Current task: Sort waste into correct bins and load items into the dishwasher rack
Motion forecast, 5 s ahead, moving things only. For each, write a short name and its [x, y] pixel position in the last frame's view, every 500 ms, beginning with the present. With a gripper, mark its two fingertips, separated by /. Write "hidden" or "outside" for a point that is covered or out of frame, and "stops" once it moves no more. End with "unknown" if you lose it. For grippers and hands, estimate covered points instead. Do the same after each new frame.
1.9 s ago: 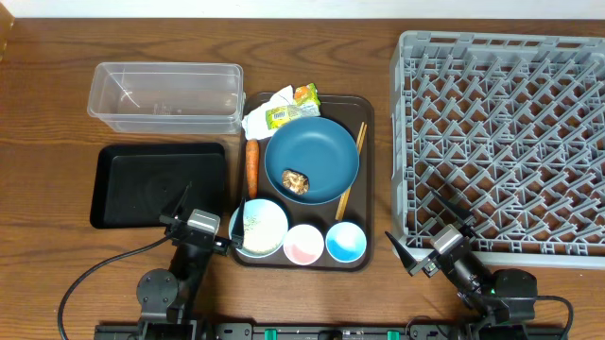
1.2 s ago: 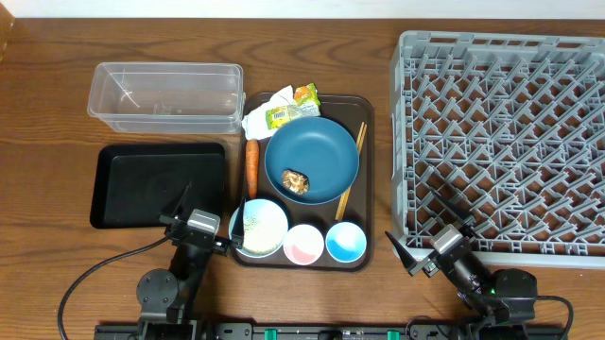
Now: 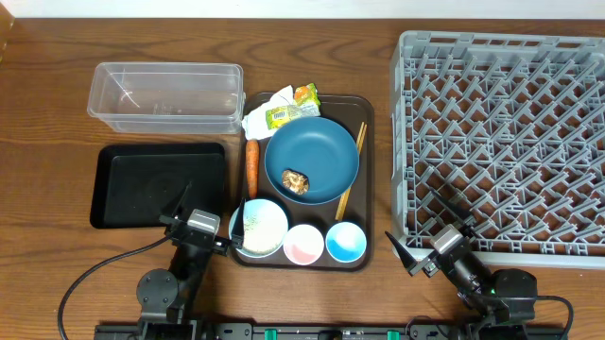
pink cup: [303, 245] [303, 245] [303, 245] [303, 245] [303, 245] [303, 245] [303, 245] [303, 245] [300, 249] [318, 229] [341, 203]
left gripper: [191, 182]/[243, 198] [191, 182]/[243, 198] [208, 182]/[257, 207] [231, 194]/[253, 206] [250, 176]/[254, 186] [265, 217]/[255, 251] [311, 225]/[302, 255] [315, 230]/[305, 250] [306, 237]/[300, 251] [313, 218]/[308, 230] [324, 192]/[320, 204]
right gripper: [386, 231]/[433, 192] [386, 231]/[433, 192] [384, 233]/[431, 192] [397, 223]/[432, 205] [400, 194]/[413, 187] [406, 175]/[414, 168] [410, 173]/[418, 166] [409, 177]/[417, 169] [409, 177]/[417, 169] [405, 181]/[412, 174] [399, 187]/[405, 179]

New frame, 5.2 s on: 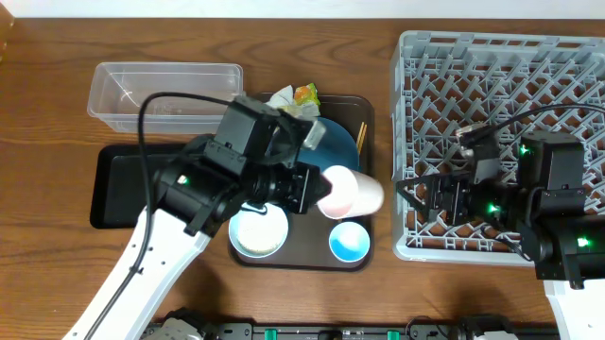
pink cup: [351, 193] [354, 175] [357, 176] [360, 178] [371, 171] [427, 147] [542, 208] [548, 231] [544, 235] stops
left gripper: [328, 182]/[324, 194] [337, 168]/[335, 175] [337, 167]/[335, 175] [337, 166]/[335, 176] [336, 158]/[334, 171] [330, 142]/[329, 147] [330, 144]/[329, 150] [330, 144]/[329, 150] [332, 164]/[331, 173] [344, 205]/[338, 223] [349, 228]/[341, 245]
right gripper: [396, 189]/[403, 181] [380, 226]/[392, 180] [373, 218]/[384, 168] [367, 210]/[375, 156] [372, 196]/[386, 151] [419, 164]/[437, 153] [527, 210]/[544, 189] [535, 221]/[554, 208] [541, 210]/[528, 187] [528, 193]/[521, 173] [527, 194]/[518, 173]

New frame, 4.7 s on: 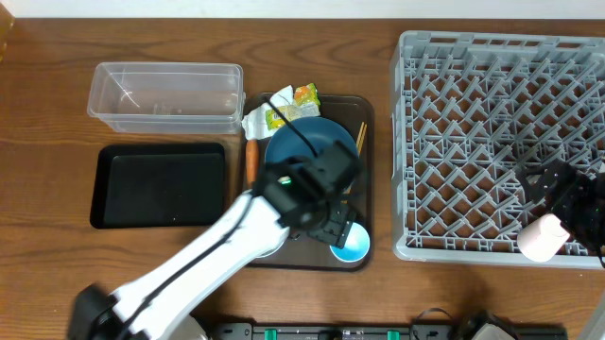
light blue cup: [349, 242] [345, 240] [349, 248] [321, 173] [334, 171] [333, 173] [327, 175] hidden hidden [598, 233] [592, 235]
left gripper: [352, 224]/[341, 246] [348, 231]/[341, 244] [350, 238]/[344, 248] [302, 171]/[300, 178] [305, 162]/[303, 176] [303, 163]/[302, 177] [300, 162]/[297, 179] [308, 162]/[306, 176] [316, 162]/[314, 172] [322, 162]/[321, 169] [322, 163]/[321, 170]
right gripper: [527, 194]/[518, 173] [527, 194]/[518, 173] [527, 194]/[518, 173] [460, 178]/[463, 167] [383, 195]/[393, 151] [350, 212]/[358, 153] [333, 207]/[350, 155] outside outside outside [599, 241]/[579, 203]

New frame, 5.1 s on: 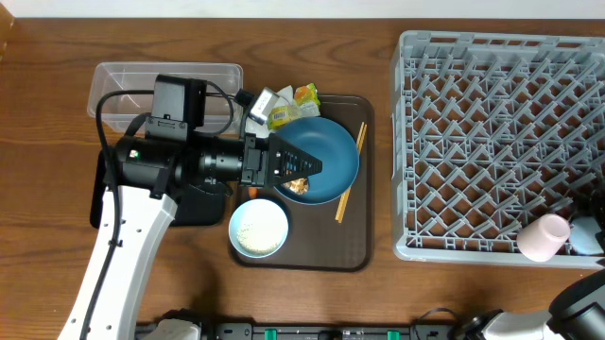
dark blue plate: [312, 160] [312, 160] [312, 160] [313, 160] [317, 158] [305, 153] [237, 156] [169, 158] [135, 158] [126, 148] [175, 139]
brown mushroom: [295, 181] hidden [295, 181] [296, 181] [299, 180] [303, 178] hidden hidden hidden hidden [212, 196]
left gripper: [322, 163]/[321, 170] [315, 178]/[313, 188] [297, 161]/[291, 172] [292, 155]/[281, 165] [292, 157]/[280, 163] [277, 157]/[268, 162] [209, 161]/[207, 168] [142, 165]/[147, 173] [106, 160]/[114, 166] [96, 149]/[104, 152] [160, 118]/[168, 124]
right gripper: [599, 241]/[579, 203] [578, 182]/[565, 159] [542, 184]/[529, 151] [527, 184]/[513, 149] [524, 182]/[510, 153] [523, 182]/[510, 153] [522, 182]/[509, 154] stops

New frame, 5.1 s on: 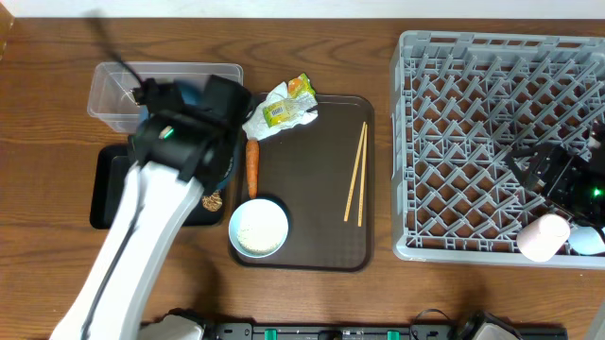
dark blue plate: [187, 137] [329, 149] [387, 138] [445, 127] [544, 101] hidden hidden [588, 94] [558, 98] hidden [491, 114]
left gripper: [177, 111]/[184, 118] [283, 155]/[278, 170] [300, 155]/[295, 184] [317, 156]/[311, 197] [313, 163]/[308, 211] [311, 167]/[305, 215] [310, 168]/[304, 216] [310, 168]/[304, 216] [310, 168]/[304, 216] [305, 176]/[299, 223] [298, 184]/[290, 232]
right gripper: [518, 180]/[505, 156] [408, 176]/[416, 167] [447, 164]/[452, 153] [486, 152]/[489, 139] [558, 123]/[561, 109] outside outside [601, 74]/[597, 60] [585, 77]/[581, 60] [552, 86]/[551, 62] [454, 144]/[452, 110]

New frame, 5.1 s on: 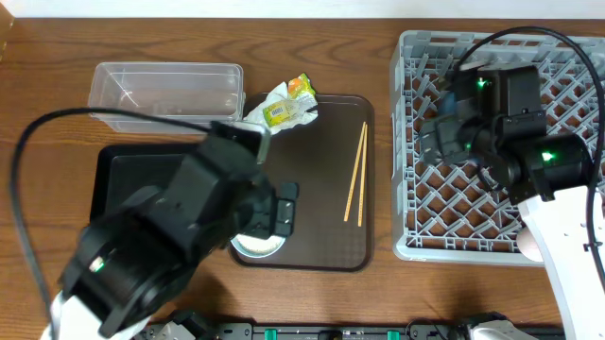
light blue rice bowl: [258, 228] [258, 228] [258, 228] [258, 228] [260, 224] [263, 217] [260, 212] [230, 197] [199, 180] [184, 177] [174, 177]
left gripper: [296, 186]/[288, 234] [254, 209]/[251, 259] [274, 212]/[267, 254] [308, 213]/[301, 241] [306, 218]/[304, 235] [292, 223]/[298, 231] [284, 223]/[293, 228] [250, 196]/[256, 204] [209, 169]/[209, 177] [186, 166]/[184, 173] [170, 166]/[169, 173]
right gripper: [426, 161]/[423, 126] [344, 183]/[347, 163] [345, 172]/[351, 149] [403, 165]/[396, 142] [414, 164]/[406, 142] [414, 166]/[406, 143] [415, 167]/[406, 145] stops

